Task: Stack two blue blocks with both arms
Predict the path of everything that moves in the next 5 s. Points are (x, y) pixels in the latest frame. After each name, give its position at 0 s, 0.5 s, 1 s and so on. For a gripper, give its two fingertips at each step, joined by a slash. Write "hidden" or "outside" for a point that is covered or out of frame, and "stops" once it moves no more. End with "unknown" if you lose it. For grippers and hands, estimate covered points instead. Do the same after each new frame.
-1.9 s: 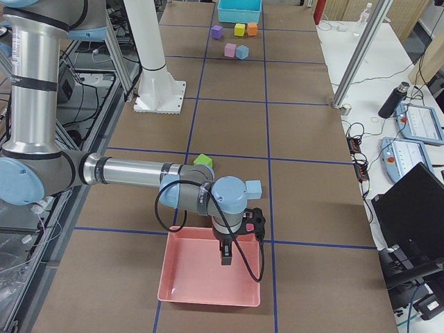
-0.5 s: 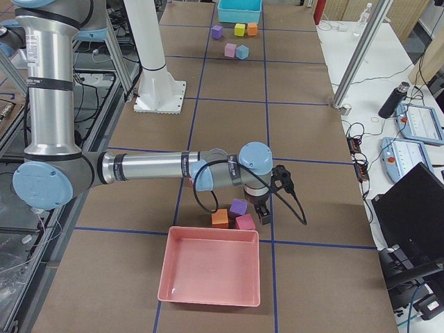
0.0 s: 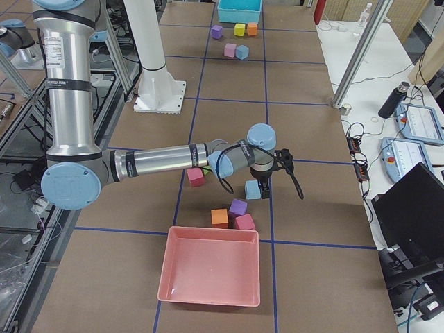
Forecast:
light blue block: (253, 189) (253, 189) (253, 190) (253, 190) (256, 180) (261, 164) (258, 127) (252, 104) (244, 97) (240, 94) (239, 96)
robot's right gripper: (259, 176)/(264, 196) (258, 177)/(262, 196) (256, 178)/(261, 196) (252, 184)/(257, 201) (251, 185)/(255, 197) (260, 159)/(264, 169) (262, 122)/(263, 131) (249, 95)/(248, 103) (242, 90)/(241, 96) (240, 94)/(239, 100) (239, 96)/(239, 102)

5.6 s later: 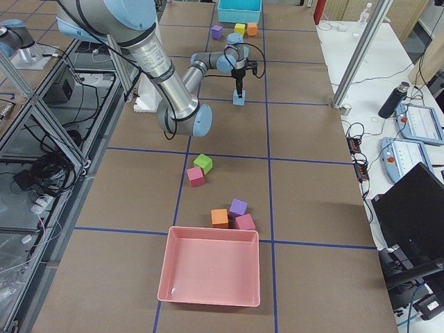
robot's left gripper: outside outside outside (274, 0)/(267, 6) (265, 24)/(257, 28) (256, 39)/(247, 44) (250, 44)/(242, 48) (249, 45)/(240, 50) (246, 47)/(238, 51) (244, 49)/(236, 53) (241, 54)/(235, 58)
robot's right gripper: (240, 88)/(240, 98) (253, 82)/(252, 94) (278, 102)/(280, 116) (279, 148)/(284, 166) (251, 198)/(254, 222) (235, 215)/(236, 240) stops

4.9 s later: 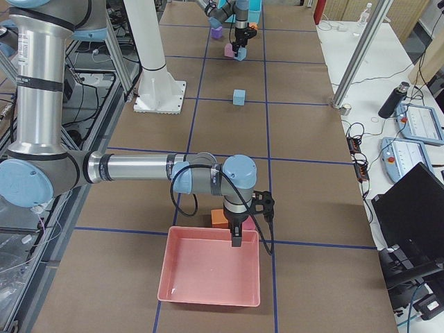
light blue block: (240, 53) (241, 59) (242, 64) (242, 72) (243, 86) (242, 87) stops
robot's left gripper: (242, 53)/(235, 57) (241, 55)/(236, 58) (245, 61)/(242, 64) (242, 73)/(240, 78) (242, 86)/(241, 91) (241, 86)/(240, 92) (241, 87)/(239, 93) (239, 86)/(238, 95) (240, 81)/(238, 90) (247, 54)/(242, 62) (259, 27)/(252, 35)

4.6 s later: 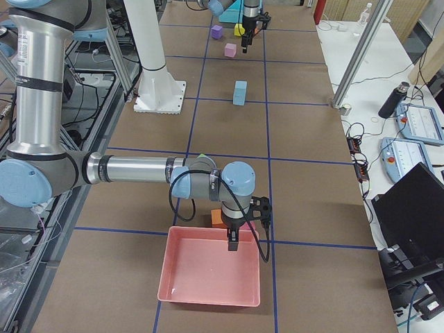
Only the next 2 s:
robot's left gripper: (249, 47)/(244, 54) (261, 22)/(254, 29) (260, 2)/(255, 9) outside/(247, 3) outside

